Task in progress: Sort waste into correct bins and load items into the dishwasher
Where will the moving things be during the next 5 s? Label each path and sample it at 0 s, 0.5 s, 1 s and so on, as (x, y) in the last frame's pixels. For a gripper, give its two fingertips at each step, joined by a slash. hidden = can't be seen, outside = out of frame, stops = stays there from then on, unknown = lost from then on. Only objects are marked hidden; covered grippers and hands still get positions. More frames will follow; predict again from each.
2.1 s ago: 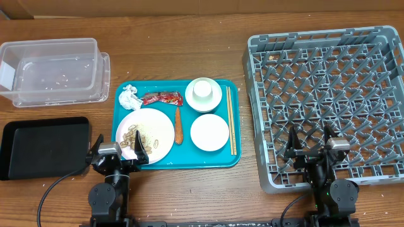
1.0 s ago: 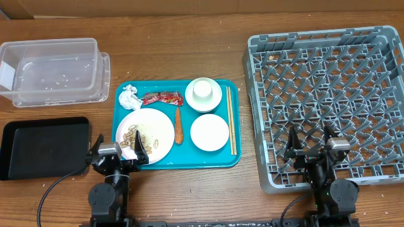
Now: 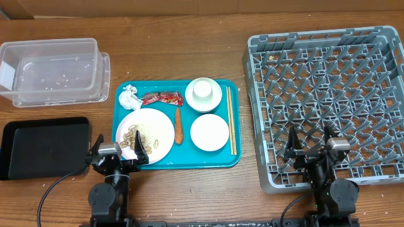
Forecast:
robot's left gripper: (103, 135)/(137, 131) (103, 135)/(137, 131) (103, 135)/(137, 131) (103, 135)/(137, 131) (119, 134)/(146, 132) (129, 132)/(154, 133) (132, 130)/(159, 136) (141, 114)/(168, 111) (141, 127)/(171, 115) (147, 115)/(179, 106) (156, 122)/(181, 112)

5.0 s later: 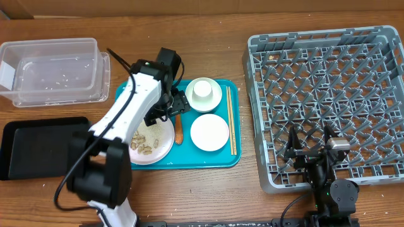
large pale pink plate: (145, 136) (145, 136) (145, 136) (145, 136) (145, 136) (145, 136) (144, 138) (141, 142) (137, 145) (128, 143) (118, 130)
rice and peanut scraps: (140, 137) (140, 137) (140, 137) (140, 137) (140, 137) (140, 137) (139, 139) (137, 144) (133, 147) (123, 147) (112, 136)
robot's left gripper: (156, 122)/(181, 112) (155, 121)/(177, 109) (158, 119)/(176, 107) (158, 123)/(175, 112) (159, 122)/(173, 113) (160, 122)/(170, 115) (166, 121)/(167, 120) (165, 127)/(165, 127) (163, 131)/(163, 131) (154, 129)/(154, 129) (144, 118)/(144, 118)

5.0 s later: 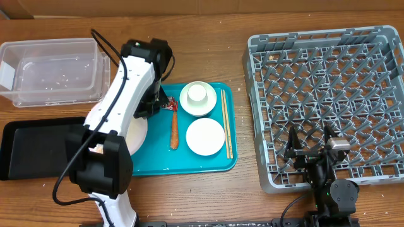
large pale pink plate: (118, 130) (95, 132) (72, 134) (57, 134) (54, 133) (52, 133) (44, 132) (37, 131) (40, 127) (43, 125) (53, 119)
rice and peanut scraps: (112, 136) hidden hidden hidden (53, 150) (55, 155) stops
robot's left gripper: (144, 118)/(144, 118) (121, 113)/(121, 113) (94, 108)/(94, 108) (68, 111)/(68, 111) (68, 102)/(68, 102) (44, 111)/(44, 111) (39, 102)/(39, 102) (16, 114)/(16, 114) (16, 109)/(16, 109) (18, 107)/(18, 107) (25, 104)/(25, 104)

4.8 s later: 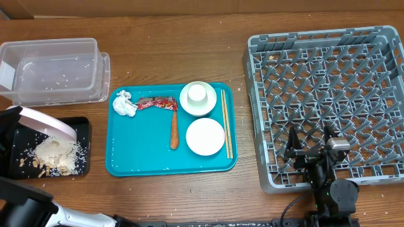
large pale pink plate: (45, 124) (66, 111) (88, 119) (111, 127) (133, 136) (134, 140) (135, 144) (137, 143) stops
robot's left gripper: (21, 108)/(21, 108) (63, 93)/(63, 93) (134, 111)/(134, 111) (163, 130)/(163, 130) (161, 126)/(161, 126) (163, 132)/(163, 132) (161, 136)/(163, 135) (158, 136)/(164, 135) (143, 106)/(176, 98) (116, 103)/(145, 89) (107, 101)/(136, 88)

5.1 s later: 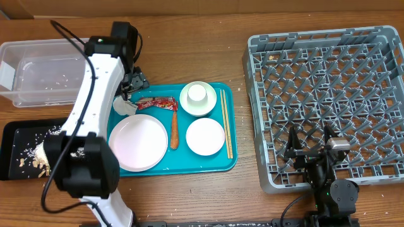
crumpled white napkin: (124, 104) (124, 104) (124, 104) (124, 104) (124, 104) (124, 104) (125, 105) (124, 103) (122, 93) (109, 87) (86, 85)
red snack wrapper: (157, 103) (157, 103) (157, 103) (157, 103) (157, 103) (157, 103) (158, 102) (160, 94) stops
robot's left gripper: (106, 101)/(134, 90) (111, 103)/(135, 95) (111, 103)/(130, 96) (111, 103)/(131, 96) (112, 106)/(131, 99) (114, 105)/(129, 99) (112, 106)/(128, 100) (114, 106)/(123, 103) (116, 102)/(116, 102) (109, 66)/(109, 66) (53, 56)/(55, 54)

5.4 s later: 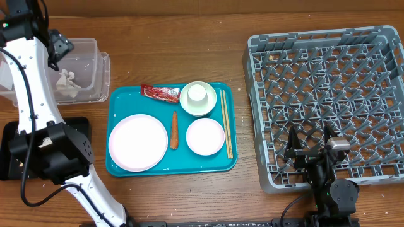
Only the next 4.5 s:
red snack wrapper: (160, 94) (160, 94) (160, 94) (160, 94) (162, 96) (159, 90) (113, 80) (67, 70) (74, 81) (74, 81)
robot's left gripper: (39, 72)/(62, 52) (115, 73)/(141, 55) (145, 97)/(167, 77) (151, 108)/(168, 88) (161, 100)/(161, 100) (161, 89)/(161, 89) (116, 54)/(116, 54) (44, 73)/(58, 51) (54, 90)/(74, 64) (81, 88)/(108, 65)

